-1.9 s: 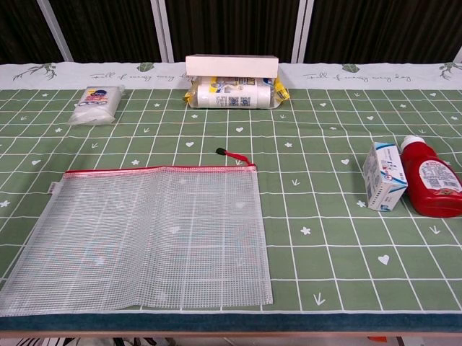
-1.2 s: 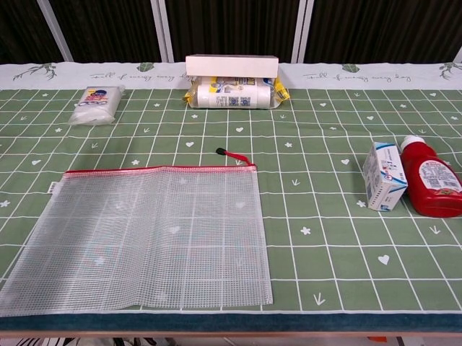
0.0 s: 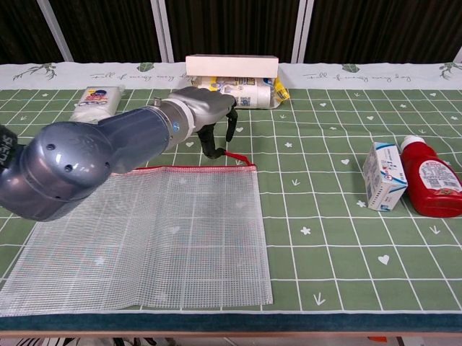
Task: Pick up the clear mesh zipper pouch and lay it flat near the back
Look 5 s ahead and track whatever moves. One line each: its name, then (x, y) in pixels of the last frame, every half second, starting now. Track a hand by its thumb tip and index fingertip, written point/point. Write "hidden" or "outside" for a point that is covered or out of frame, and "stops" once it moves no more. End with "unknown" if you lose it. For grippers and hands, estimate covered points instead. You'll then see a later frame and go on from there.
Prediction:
clear mesh zipper pouch: (150, 235) (150, 235) (150, 235) (150, 235) (149, 232) (183, 205) (227, 182) (241, 174) (248, 165) (256, 167) (257, 169)
left robot hand: (219, 154)/(228, 140) (226, 161)/(234, 149) (229, 162)/(235, 154) (227, 160)/(233, 153) (232, 143)/(238, 137) (264, 87)/(272, 81) (300, 47)/(309, 41) (314, 36)/(323, 30) (319, 29)/(328, 23) (315, 25)/(323, 18) (313, 23)/(321, 17)
right robot hand: outside outside outside outside outside outside (453, 84)/(445, 43) (357, 80)/(356, 61) (324, 74)/(329, 65) (330, 68)/(335, 61) (328, 67)/(334, 60)

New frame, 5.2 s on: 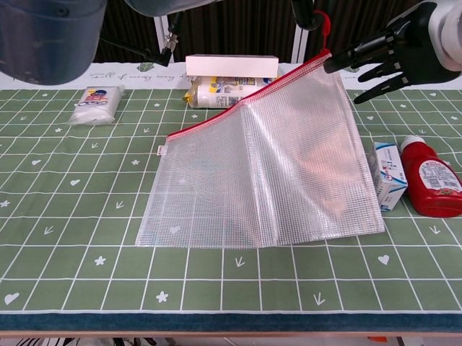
clear mesh zipper pouch: (256, 169) (256, 169) (256, 169) (255, 168) (258, 163) (273, 151) (271, 130) (266, 102) (264, 86) (269, 85) (268, 99)
left robot hand: (313, 23)/(321, 17) (312, 22)/(320, 15) (310, 20)/(318, 13) (305, 20)/(314, 13) (290, 23)/(299, 15) (254, 25)/(262, 17) (226, 29)/(234, 20) (171, 28)/(179, 19) (106, 23)/(113, 13) (84, 29)/(93, 11) (77, 51)/(91, 19)
right robot hand: (326, 67)/(333, 60) (325, 65)/(331, 59) (322, 64)/(328, 59) (324, 61)/(328, 58) (322, 48)/(326, 46) (321, 19)/(326, 19) (334, 4)/(338, 4) (359, 0)/(364, 0) (378, 0)/(383, 0) (378, 4)/(385, 3) (381, 19)/(393, 10)

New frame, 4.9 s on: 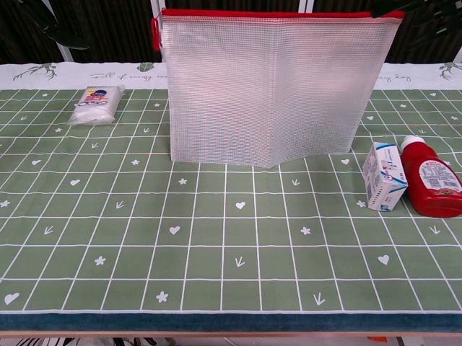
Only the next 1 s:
clear mesh zipper pouch: (273, 92) (250, 126) (250, 126)
left robot hand: (86, 46)/(100, 14) (41, 70)/(54, 37) outside
right robot hand: (373, 12)/(383, 9) (413, 49)/(433, 14) outside

